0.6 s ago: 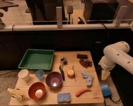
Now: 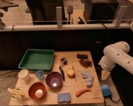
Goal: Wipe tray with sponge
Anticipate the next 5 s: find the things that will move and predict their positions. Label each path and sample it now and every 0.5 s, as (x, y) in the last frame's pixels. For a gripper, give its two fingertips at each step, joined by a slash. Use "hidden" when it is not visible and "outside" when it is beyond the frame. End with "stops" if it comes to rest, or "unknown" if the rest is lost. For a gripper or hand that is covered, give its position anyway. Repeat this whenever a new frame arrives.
robot's right gripper: (103, 78)/(99, 63) (103, 78)/(99, 63) (102, 79)/(98, 64) (96, 83)/(91, 68) (89, 87)/(83, 72) (84, 91)/(77, 75) (79, 95)/(72, 79) (76, 98)/(70, 82) (75, 101)/(68, 85) (75, 102)/(68, 87) (75, 104)/(67, 88)

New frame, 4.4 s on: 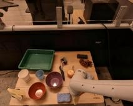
robot's right gripper: (75, 102)/(68, 87) (75, 104)/(67, 88) (75, 104)/(67, 89) (74, 105)/(66, 89) (74, 105)/(66, 90) (74, 105)/(65, 90) (74, 105)/(65, 91) stops

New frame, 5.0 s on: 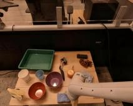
robot's right gripper: outside/(65, 91) outside/(64, 91) (74, 105)/(64, 91) (74, 105)/(64, 91) (74, 105)/(64, 91) (74, 105)/(63, 90) (74, 105)/(63, 90) (73, 105)/(63, 91) (73, 105)/(63, 90) (73, 105)/(63, 91) (70, 103)/(62, 88)

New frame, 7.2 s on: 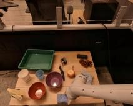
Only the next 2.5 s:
blue sponge: (64, 99) (64, 98) (64, 97) (63, 90) (60, 83) (54, 79)
robot's right gripper: (68, 100)/(65, 94) (66, 97)/(66, 96) (66, 94)/(66, 93) (67, 89)/(66, 88) (63, 81)/(62, 80) (57, 76)/(56, 75)

